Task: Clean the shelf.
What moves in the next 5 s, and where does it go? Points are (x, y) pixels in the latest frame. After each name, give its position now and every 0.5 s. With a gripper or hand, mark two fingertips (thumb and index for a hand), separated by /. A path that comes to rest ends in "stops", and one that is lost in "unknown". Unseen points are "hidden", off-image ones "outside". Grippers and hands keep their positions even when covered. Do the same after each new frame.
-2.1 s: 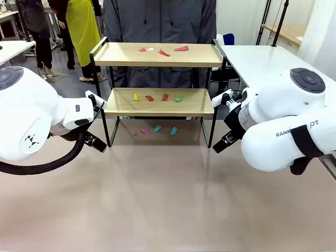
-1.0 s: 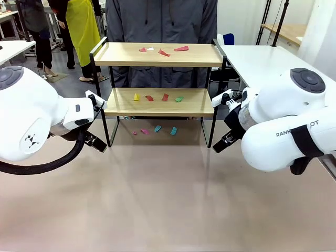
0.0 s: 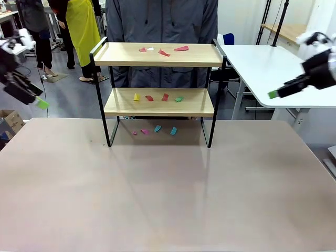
turquoise microfiber duster: hidden hidden hidden hidden hidden hidden hidden hidden (123, 78) (85, 75) (85, 76)
robot's left gripper: (46, 108)/(42, 95) (26, 112)/(27, 98) (25, 111)/(26, 98) (32, 101)/(37, 92) (26, 98)/(36, 89) (27, 102)/(37, 92) (25, 100)/(36, 90) (21, 96)/(33, 86) stops
robot's right gripper: (286, 87)/(271, 95) (304, 95)/(294, 103) (306, 94)/(296, 102) (308, 91)/(304, 96) (306, 92)/(304, 98) (307, 91)/(306, 99) (308, 89)/(306, 97) stops

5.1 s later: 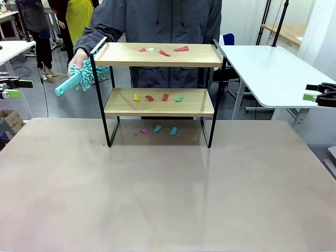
hand on the left: (79, 68)/(70, 75) (81, 66)/(72, 73) (78, 67)/(69, 74) (75, 69)/(67, 76) (72, 68)/(64, 75) stops
robot's left gripper: (22, 97)/(33, 86) (22, 97)/(33, 86) (22, 96)/(33, 86) (34, 58)/(35, 55) (64, 52)/(50, 51) (57, 67)/(40, 65) (63, 72)/(45, 67) (70, 85)/(50, 80) (72, 91)/(51, 87) (63, 93)/(59, 92) (63, 93)/(59, 91)

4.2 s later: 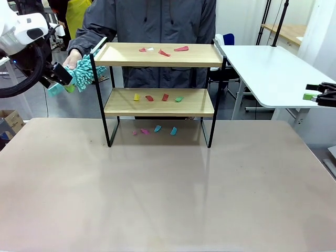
turquoise microfiber duster: (80, 74) (80, 74) (80, 74) (80, 74) (81, 75) (68, 76) (61, 99) (56, 126) (52, 148) stops
hand on the left: (72, 68)/(63, 74) (73, 68)/(64, 73) (73, 67)/(65, 73) (76, 61)/(66, 66) outside outside outside outside outside (156, 74)/(153, 82) (156, 81)/(152, 91)
robot's left gripper: (69, 92)/(54, 88) (66, 94)/(56, 91) (61, 92)/(58, 91) (60, 90)/(57, 90) (61, 91)/(58, 91) (45, 91)/(42, 90) outside outside outside stops

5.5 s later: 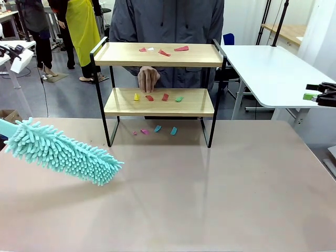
turquoise microfiber duster: (51, 149) (52, 149) (109, 125) (151, 109) (158, 107) (171, 99) (191, 91) (196, 93) (193, 100) (168, 98) (144, 96)
hand on the left: (156, 81)/(152, 91) (156, 81)/(152, 91) (158, 74)/(154, 80) outside outside outside outside outside outside outside outside
robot's left gripper: outside outside (30, 127)/(31, 125) (111, 120)/(109, 119) (116, 125)/(113, 124) (146, 117)/(143, 117) (174, 112)/(170, 112) (186, 115)/(182, 115) (183, 125)/(179, 126) (174, 123)/(171, 124) (139, 120)/(135, 121)

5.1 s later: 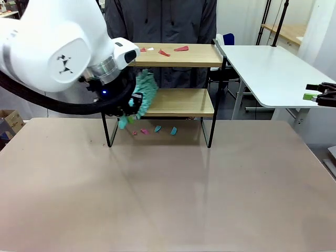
turquoise microfiber duster: (139, 96) (105, 93) (109, 93) (120, 104) (134, 117) (118, 139) (70, 178) (62, 186) stops
red paper scrap: hidden (111, 130) (124, 135) hidden hidden hidden (127, 136) stops
hand on the right: outside outside outside outside outside outside outside outside (182, 88)/(184, 95) (178, 53)/(176, 58) (175, 39)/(172, 44)
robot's left gripper: (131, 120)/(127, 121) (98, 123)/(93, 123) (100, 121)/(95, 121) (126, 114)/(122, 113) (116, 133)/(113, 132) (53, 145)/(52, 144) outside stops

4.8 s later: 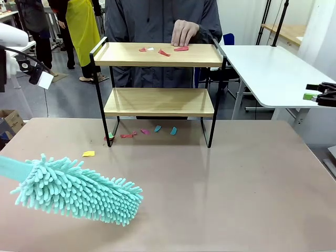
turquoise microfiber duster: (62, 186) (62, 186) (63, 186) (117, 109) (161, 54) (198, 16) (212, 6) (211, 15) (210, 25) (206, 36) (195, 41)
robot's left gripper: outside outside outside (37, 111)/(37, 110) (154, 15)/(148, 17) (209, 5)/(202, 6) (209, 16)/(203, 16) (212, 31)/(206, 32) (217, 40)/(212, 40) (213, 55)/(208, 56) (204, 57)/(199, 57)

